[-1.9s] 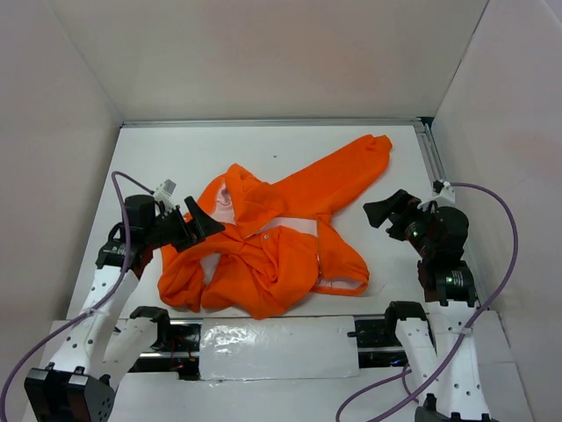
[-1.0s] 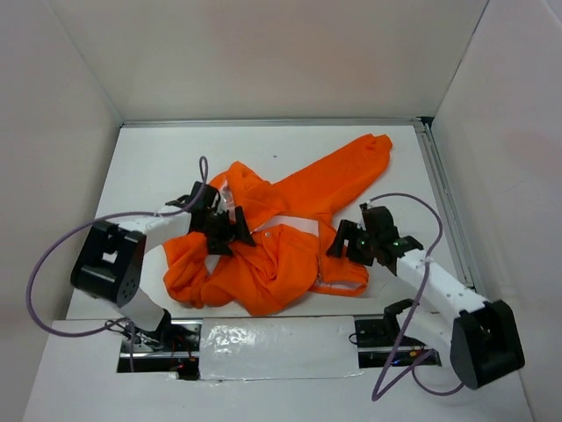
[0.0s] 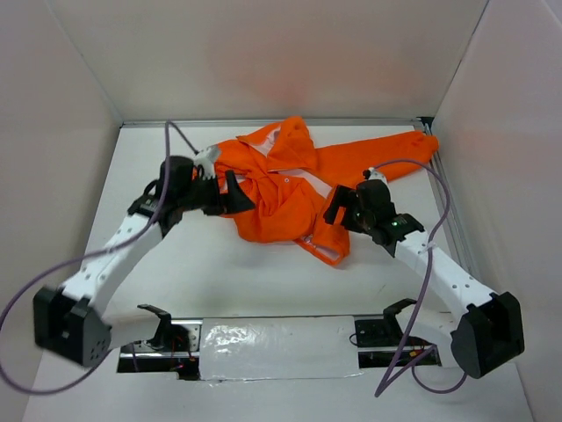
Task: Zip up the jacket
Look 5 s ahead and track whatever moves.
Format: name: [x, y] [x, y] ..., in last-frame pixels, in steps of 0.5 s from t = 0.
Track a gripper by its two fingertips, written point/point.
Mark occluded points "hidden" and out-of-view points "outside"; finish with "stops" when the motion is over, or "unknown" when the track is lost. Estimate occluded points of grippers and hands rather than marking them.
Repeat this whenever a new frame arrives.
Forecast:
orange jacket: [304, 182] [300, 182] [300, 184] [303, 193] [303, 194] [304, 195] [305, 195] [305, 195] [305, 195] [295, 210] [287, 217]
robot's left gripper: [233, 206]/[254, 204] [226, 248]/[248, 241] [228, 248]/[250, 242] [234, 248]/[256, 243] [268, 229]/[291, 233] [286, 236]/[287, 236] [257, 225]/[277, 229] [288, 231]/[313, 238] [290, 235]/[290, 235] [241, 287]/[243, 288] [244, 300]/[245, 300]
robot's right gripper: [325, 215]/[352, 222] [333, 229]/[333, 229] [331, 224]/[332, 224] [339, 251]/[362, 261] [336, 228]/[354, 232] [363, 220]/[365, 222] [369, 230]/[371, 231] [369, 231]/[372, 233] [366, 233]/[370, 236] [344, 233]/[349, 235] [306, 259]/[324, 257]

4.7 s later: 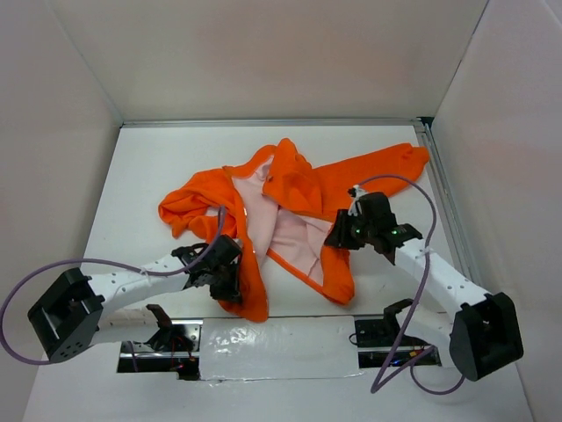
orange jacket: [288, 217] [287, 217] [286, 217] [285, 215] [283, 211] [283, 215] [283, 215] [282, 199] [280, 180] stops
robot's left gripper: [240, 301]/[241, 301] [245, 299]/[246, 299] [249, 294]/[251, 294] [249, 290]/[251, 290] [254, 272]/[255, 271] [250, 274]/[251, 274] [250, 274]/[251, 274] [253, 254]/[255, 254] [258, 240]/[260, 240] [257, 245]/[258, 245] [254, 246]/[255, 246]
robot's right gripper: [325, 242]/[332, 243] [303, 251]/[327, 247] [309, 275]/[337, 273] [326, 269]/[329, 270] [300, 270]/[302, 269] [302, 280]/[325, 274] [306, 314]/[322, 310] [330, 255]/[335, 255] [307, 247]/[317, 242] [290, 275]/[310, 259] [289, 258]/[314, 261]

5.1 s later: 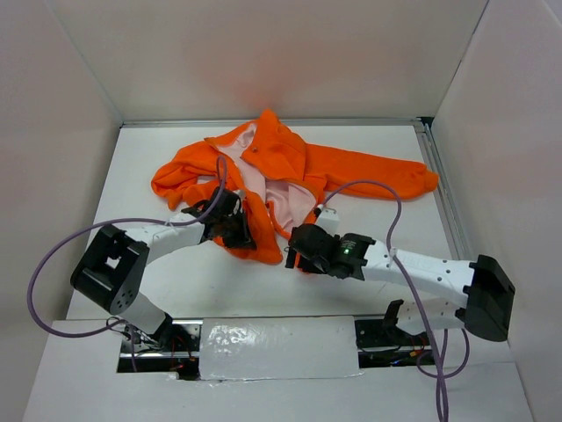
robot's left gripper: [254, 247]/[255, 246] [254, 249]/[255, 249] [254, 250]/[255, 250] [255, 245]/[256, 245] [252, 248]/[271, 253] [284, 248]/[289, 251] [299, 235]/[299, 235] [305, 232]/[305, 232] [306, 236]/[306, 236] [302, 232]/[302, 232] [295, 209]/[316, 216]
robot's right gripper: [289, 259]/[314, 263] [294, 250]/[317, 259] [307, 255]/[308, 255] [304, 244]/[305, 244] [293, 264]/[293, 264] [289, 264]/[289, 264] [299, 256]/[314, 249] [294, 263]/[316, 263] [298, 254]/[313, 256] [312, 248]/[312, 248] [311, 245]/[311, 245]

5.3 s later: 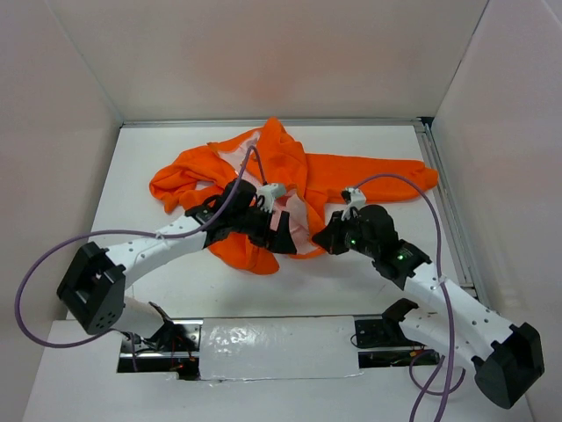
robot's left gripper: [278, 242]/[296, 250] [297, 233]/[306, 249] [307, 247]/[307, 248] [305, 254]/[305, 255] [303, 258]/[303, 258] [299, 261]/[299, 261] [292, 259]/[293, 260] [283, 274]/[289, 283] [276, 246]/[290, 260] [284, 219]/[295, 227] [293, 220]/[296, 224]
robot's right gripper: [314, 238]/[314, 238] [310, 239]/[310, 239] [310, 234]/[310, 234] [310, 233]/[310, 233] [298, 237]/[309, 231] [294, 232]/[307, 227] [294, 221]/[294, 221] [301, 205]/[301, 205] [302, 221]/[302, 221] [298, 229]/[298, 229] [297, 231]/[297, 231]

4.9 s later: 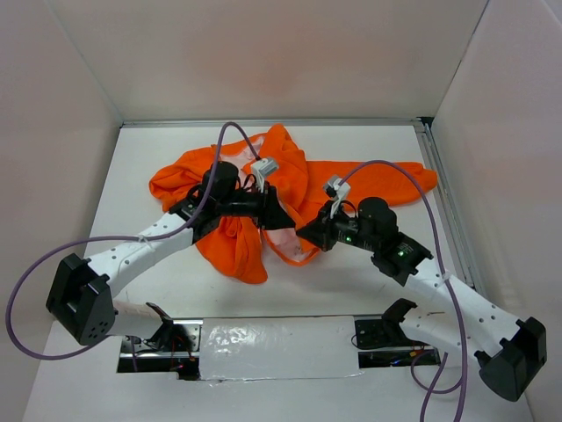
robot's left gripper: [292, 220]/[296, 223] [295, 219]/[297, 221] [299, 204]/[299, 204] [297, 203]/[297, 203] [295, 209]/[295, 209] [296, 235]/[301, 236] [297, 225]/[313, 229] [294, 228]/[311, 233] [294, 228]/[311, 233] [291, 226]/[308, 230] [291, 224]/[308, 228]
robot's right gripper: [297, 230]/[297, 230] [297, 231]/[297, 231] [300, 235]/[316, 227] [292, 236]/[311, 230] [299, 242]/[299, 242] [316, 259]/[316, 259] [314, 254]/[327, 255] [311, 250]/[326, 250] [306, 249]/[318, 248] [302, 250]/[312, 249] [303, 248]/[303, 248]

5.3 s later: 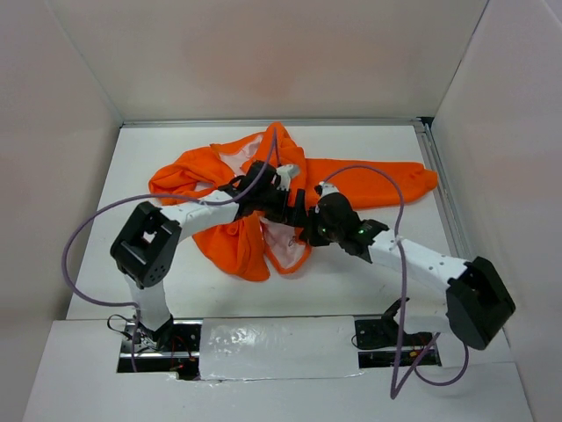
robot's left gripper: [290, 220]/[310, 225] [282, 229]/[298, 238] [281, 241]/[295, 249] [293, 244]/[294, 245] [294, 244]/[295, 245] [293, 245]/[294, 246] [291, 242]/[297, 245] [253, 263]/[274, 265] [242, 282]/[268, 275] [245, 276]/[267, 268] [258, 272]/[262, 271]
robot's right gripper: [302, 236]/[302, 236] [302, 235]/[302, 235] [299, 240]/[299, 240] [298, 243]/[298, 243] [294, 246]/[300, 244] [292, 247]/[297, 246] [293, 245]/[293, 245] [305, 244]/[305, 244] [309, 246]/[309, 246] [313, 246]/[313, 246] [314, 247]/[314, 247]

